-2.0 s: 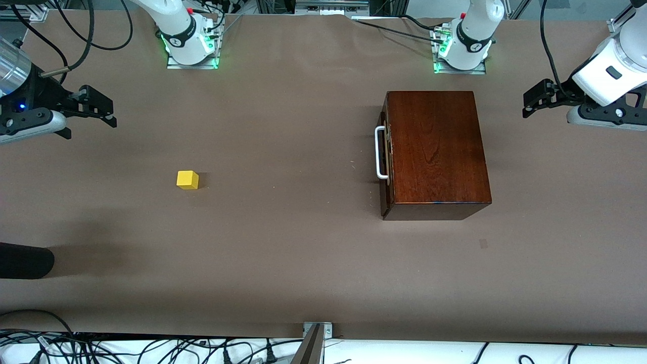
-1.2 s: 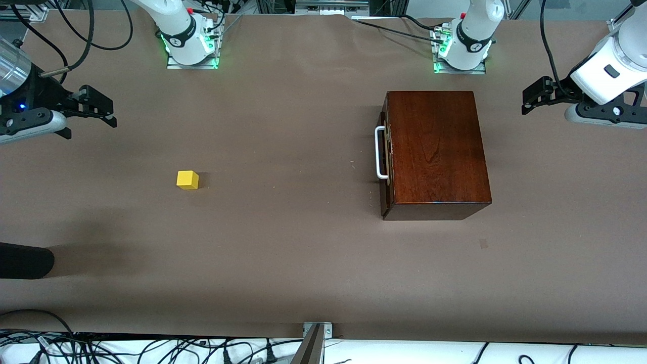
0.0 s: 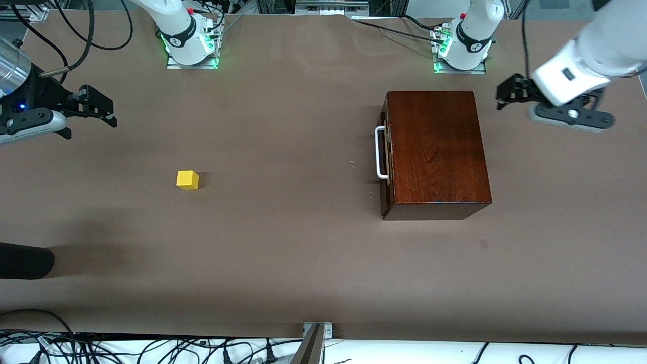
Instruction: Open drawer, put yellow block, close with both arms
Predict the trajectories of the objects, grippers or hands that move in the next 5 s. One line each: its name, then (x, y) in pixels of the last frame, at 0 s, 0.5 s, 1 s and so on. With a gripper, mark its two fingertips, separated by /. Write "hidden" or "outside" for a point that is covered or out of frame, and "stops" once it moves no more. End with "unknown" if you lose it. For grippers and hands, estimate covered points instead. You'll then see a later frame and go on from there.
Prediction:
wooden drawer with white handle: (425, 155) (425, 155) (425, 155) (425, 155) (425, 155) (425, 155) (413, 155) (400, 155) (389, 155) (383, 155) (382, 155)
robot's left gripper: (502, 105)/(543, 112) (422, 108)/(459, 117) (360, 119)/(393, 122) (356, 141)/(386, 142) (355, 150)/(382, 149) (356, 150)/(383, 149) (341, 155)/(368, 155) (323, 154)/(351, 154) (316, 153)/(343, 153) (306, 149)/(334, 150) (321, 130)/(353, 126)
robot's right gripper: (72, 135)/(114, 124) (72, 135)/(114, 124) (72, 135)/(114, 124) (72, 135)/(114, 124) (67, 135)/(109, 126) (65, 136)/(106, 127) (63, 137)/(105, 128) (77, 144)/(116, 135) (103, 157)/(138, 148) (141, 177)/(173, 169) (158, 178)/(186, 172)

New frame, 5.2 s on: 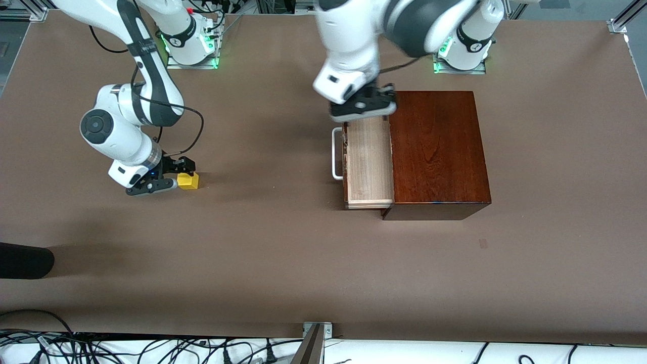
yellow block: (188, 180) (188, 180) (188, 180) (188, 180) (213, 174) (242, 166) (328, 123) (370, 117) (369, 129) (365, 140) (360, 145)
robot's left gripper: (351, 122)/(386, 116) (437, 131)/(477, 129) (476, 130)/(518, 133) (514, 121)/(556, 130) (540, 129)/(582, 141) (536, 122)/(578, 133) stops
robot's right gripper: (163, 180)/(190, 174) (168, 181)/(194, 176) (173, 181)/(198, 177) (179, 181)/(194, 178) (180, 185)/(196, 179) (228, 169)/(243, 157) (323, 128)/(330, 113) (366, 125)/(368, 110) (369, 139)/(367, 125) (362, 148)/(360, 134) (357, 153)/(355, 139)

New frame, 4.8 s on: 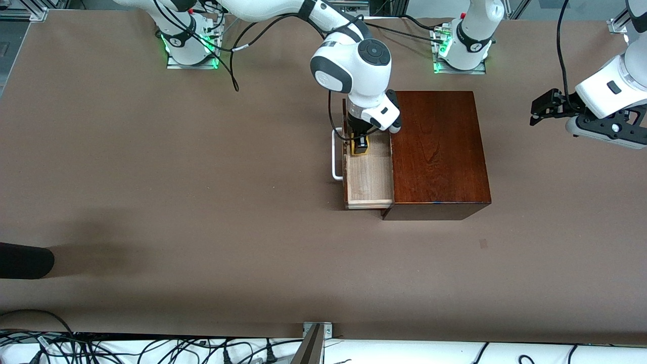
yellow block: (360, 145) (359, 147) (359, 147) (359, 147) (359, 147) (359, 147) (359, 147) (359, 147) (359, 147) (363, 146) (379, 146)
wooden drawer with white handle: (382, 155) (382, 155) (382, 155) (382, 155) (382, 155) (382, 155) (382, 155) (382, 155) (382, 155) (386, 155) (401, 155)
robot's left gripper: (535, 121)/(576, 131) (534, 118)/(575, 129) (534, 118)/(575, 129) (531, 108)/(571, 120) (516, 95)/(553, 112) (466, 66)/(494, 93) (412, 87)/(431, 119) (337, 102)/(344, 134) (328, 127)/(325, 154) (333, 132)/(329, 159) (349, 130)/(348, 157)
robot's right gripper: (357, 153)/(355, 139) (356, 156)/(353, 135) (356, 166)/(356, 140) (287, 177)/(304, 145) (204, 180)/(235, 149) (129, 169)/(168, 142) (102, 151)/(143, 133) (77, 146)/(118, 133) (73, 141)/(113, 128) stops

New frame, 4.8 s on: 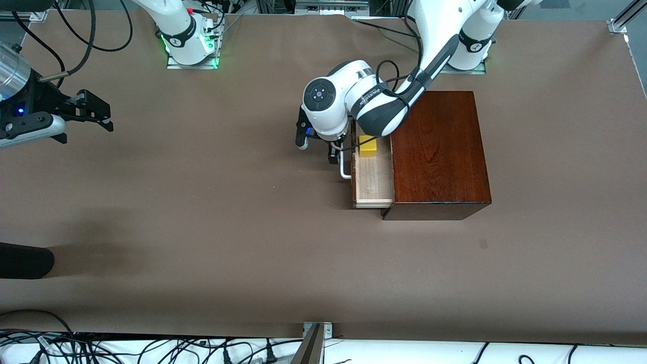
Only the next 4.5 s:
yellow block: (367, 146) (390, 147) hidden hidden hidden hidden hidden hidden hidden hidden
wooden drawer with white handle: (390, 155) (413, 155) (417, 155) (421, 155) stops
robot's left gripper: (341, 131)/(338, 158) (362, 131)/(362, 159) (372, 130)/(374, 158) (370, 130)/(375, 158) (367, 125)/(385, 152) (431, 120)/(462, 143) (486, 132)/(521, 153) (537, 130)/(577, 140) (557, 126)/(599, 124) (549, 112)/(591, 109)

